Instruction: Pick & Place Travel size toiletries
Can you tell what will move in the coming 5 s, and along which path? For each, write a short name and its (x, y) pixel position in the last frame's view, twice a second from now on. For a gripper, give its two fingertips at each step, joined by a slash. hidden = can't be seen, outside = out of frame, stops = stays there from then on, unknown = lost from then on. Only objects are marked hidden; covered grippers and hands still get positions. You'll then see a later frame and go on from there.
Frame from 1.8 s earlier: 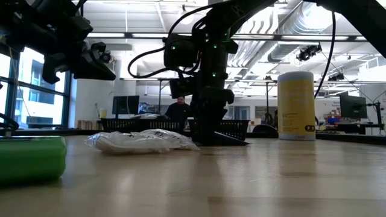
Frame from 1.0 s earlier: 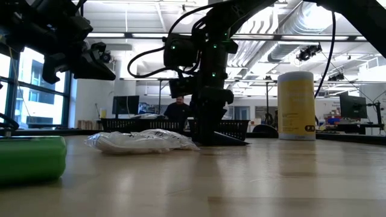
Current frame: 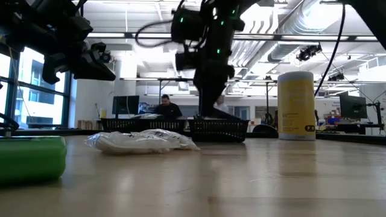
dark toiletry tube: (221, 115) (208, 99) (205, 114) hidden hidden hidden hidden hidden hidden hidden hidden
robot's left gripper: (114, 80)/(114, 80) (114, 79)/(114, 80) (114, 80)/(114, 80) (114, 80)/(114, 80) (114, 80)/(114, 80) (110, 85)/(110, 85) (110, 85)/(110, 85) (111, 84)/(111, 84) (107, 81)/(107, 81) (109, 96)/(109, 96) (110, 102)/(110, 102)
robot's right gripper: (202, 118)/(200, 117) (192, 96)/(193, 94) (196, 102)/(198, 101) (199, 95)/(202, 95) (191, 79)/(191, 79) (179, 95)/(179, 95) (178, 89)/(178, 89) (183, 76)/(183, 76) (182, 75)/(182, 75) (185, 63)/(185, 64) (163, 62)/(163, 62)

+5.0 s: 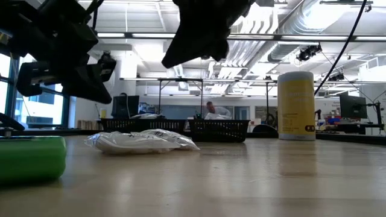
white toiletry in clear bag: (167, 139) (167, 139) (167, 139) (167, 139) (167, 139) (167, 139) (167, 139) (185, 139) (206, 134) (213, 137) (215, 139)
robot's left gripper: (110, 102)/(110, 102) (110, 105)/(110, 105) (113, 106)/(113, 106) (113, 108)/(113, 108) (104, 121)/(104, 121) (119, 137)/(118, 137) (137, 146)/(137, 146) (159, 147)/(159, 147) (185, 132)/(185, 132) (192, 133)/(192, 133) (185, 127)/(185, 127)
robot's right gripper: (163, 62)/(163, 62) (154, 77)/(154, 77) (165, 73)/(165, 73) (197, 59)/(197, 59) (212, 58)/(212, 58) stops

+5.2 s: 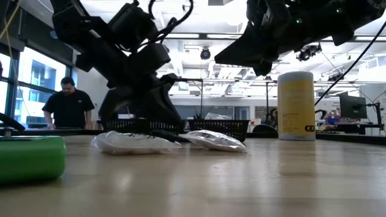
robot's left gripper: (182, 125)/(182, 125) (155, 118)/(155, 118) (133, 99)/(133, 99) (119, 77)/(119, 77) (114, 72)/(114, 72) (114, 73)/(114, 73) (113, 75)/(113, 75) (113, 77)/(113, 77) (112, 79)/(112, 79) stops
robot's right gripper: (214, 58)/(214, 58) (213, 58)/(213, 58) (210, 44)/(210, 45) (208, 54)/(208, 54) (219, 58)/(219, 58) (221, 88)/(221, 88) (233, 106)/(233, 106) (235, 120)/(237, 121) (228, 148)/(232, 141) (221, 145)/(224, 138) (216, 158)/(220, 148)

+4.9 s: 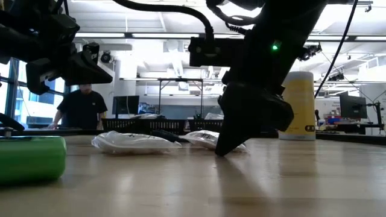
robot's right gripper: (217, 160)/(220, 149) (218, 156)/(219, 153) (216, 134)/(216, 134) (216, 126)/(216, 126) (200, 126)/(200, 126) (192, 87)/(193, 87) (207, 127)/(207, 127) (202, 121)/(202, 121) (192, 128)/(195, 125) (200, 139)/(207, 128) (205, 150)/(211, 137)

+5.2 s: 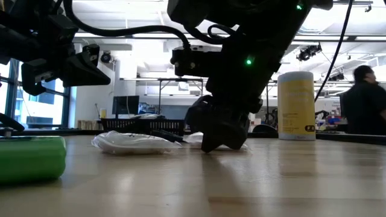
white toiletry in clear bag: (215, 141) (214, 139) (220, 116) (218, 95) (216, 82) (214, 95) (214, 106) (215, 111) (214, 114) stops
robot's right gripper: (205, 150)/(211, 141) (202, 148)/(202, 148) (211, 99)/(212, 99) (211, 53)/(211, 53) (216, 65)/(216, 65) (210, 80)/(210, 80) (210, 97)/(210, 97) (210, 102)/(210, 102) (211, 96)/(216, 92) (204, 63)/(207, 62) (188, 50)/(189, 51)

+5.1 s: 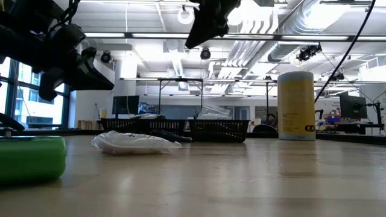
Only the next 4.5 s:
robot's left gripper: (113, 88)/(113, 88) (108, 85)/(108, 85) (90, 76)/(90, 76) (81, 77)/(81, 77) (80, 83)/(80, 83) (80, 84)/(80, 84) (80, 84)/(80, 84) (79, 86)/(79, 87) (78, 91)/(77, 91) (77, 92)/(77, 92)
robot's right gripper: (186, 46)/(187, 47) (184, 26)/(184, 27) (178, 36)/(178, 36) (158, 41)/(158, 41) (124, 51)/(124, 51) (101, 43)/(101, 43) (92, 41)/(93, 41) (129, 95)/(129, 95) (128, 109)/(134, 105) (149, 154)/(152, 140)

